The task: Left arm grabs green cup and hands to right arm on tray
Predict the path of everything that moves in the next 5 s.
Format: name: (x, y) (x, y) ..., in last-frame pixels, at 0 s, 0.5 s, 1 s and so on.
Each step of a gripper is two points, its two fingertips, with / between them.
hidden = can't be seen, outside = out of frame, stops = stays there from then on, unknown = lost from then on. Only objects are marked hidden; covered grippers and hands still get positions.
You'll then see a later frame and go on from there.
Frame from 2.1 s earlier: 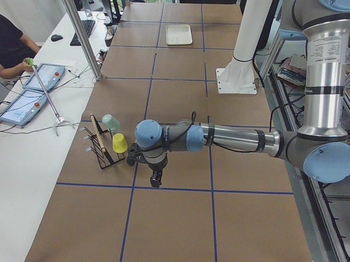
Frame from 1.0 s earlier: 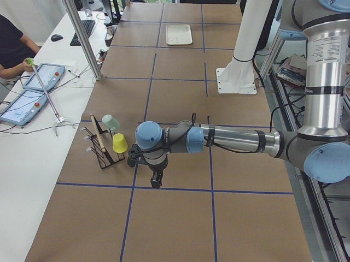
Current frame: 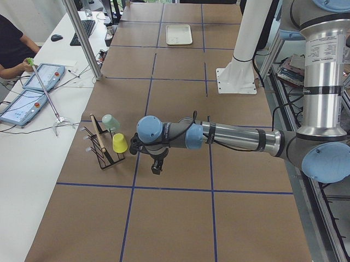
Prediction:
robot's left gripper: (152, 157)/(158, 139) (133, 129)/(139, 114) (121, 119)/(127, 106) (112, 117)/(117, 104) (109, 120)/(114, 108) (109, 123)/(114, 112) (109, 126)/(114, 115) (108, 128)/(113, 116) (107, 128)/(111, 116) (107, 127)/(111, 117) (105, 123)/(108, 114)

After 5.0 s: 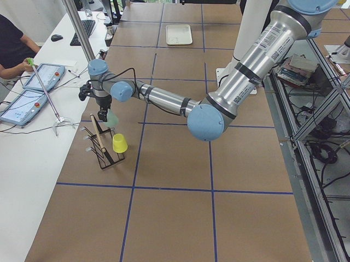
pale green cup: (110, 117) (125, 104) (139, 90) (154, 76) hidden hidden (182, 39) (184, 36) (187, 32) (190, 30) (191, 29)
robot's left gripper: (105, 122)/(109, 113) (109, 109)/(112, 100) (130, 96)/(131, 86) (155, 81)/(154, 72) (166, 66)/(164, 56) (175, 53)/(173, 43) (180, 47)/(177, 37) (184, 42)/(180, 33) (189, 40)/(184, 31) (191, 38)/(187, 30) (192, 38)/(188, 29)
robot's right gripper: (183, 5)/(183, 2) (184, 6)/(183, 3) (184, 9)/(182, 7) (182, 15)/(179, 13) (177, 24)/(176, 24) (177, 28)/(179, 33) (184, 19)/(187, 29) (185, 15)/(188, 28) (186, 15)/(190, 27) (188, 16)/(192, 29) (189, 18)/(193, 30)

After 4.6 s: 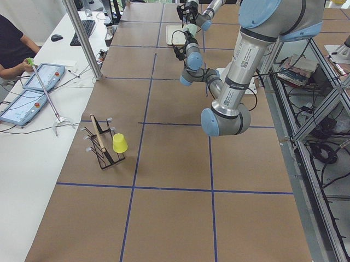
pale green cup: (190, 29) (191, 29) (192, 29) (192, 30) (191, 31) (174, 30) (165, 29) (167, 28) (170, 28) (172, 28) hidden
robot's left gripper: (191, 38)/(187, 30) (193, 38)/(188, 29) (194, 37)/(190, 28) (194, 39)/(189, 27) (192, 40)/(187, 28) (190, 44)/(184, 32) (185, 49)/(179, 36) (175, 63)/(172, 50) (169, 71)/(167, 58) (162, 74)/(162, 62) (161, 79)/(163, 68)
robot's right gripper: (188, 17)/(192, 29) (189, 18)/(193, 30) (190, 23)/(192, 29) (192, 27)/(192, 28) (191, 28)/(191, 28) (173, 22)/(173, 22) (161, 26)/(161, 26) (160, 22)/(160, 22) (170, 24)/(170, 24) (173, 22)/(173, 22) (177, 23)/(177, 23)

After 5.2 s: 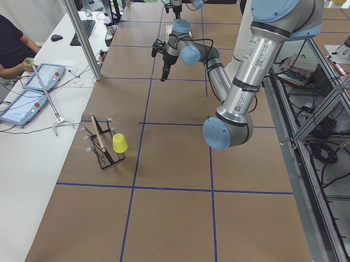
robot's left gripper: (162, 81)/(164, 70) (163, 81)/(164, 71) (163, 81)/(165, 71) (163, 81)/(165, 70) (163, 82)/(165, 71) (164, 94)/(169, 84) (169, 114)/(176, 102) (167, 145)/(176, 130) (167, 170)/(174, 152) (165, 173)/(171, 154) (166, 176)/(171, 157)
robot's right gripper: (179, 26)/(179, 25) (179, 29)/(179, 28) (179, 31)/(179, 31) (179, 33)/(178, 30) (177, 24)/(175, 18) (178, 7)/(177, 2) (183, 1)/outside outside outside stops

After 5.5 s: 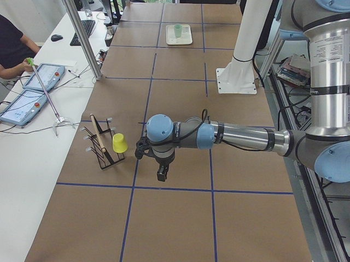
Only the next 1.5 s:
robot's left gripper: (164, 177)/(170, 159) (167, 181)/(171, 162) (171, 183)/(173, 163) (170, 182)/(172, 163)

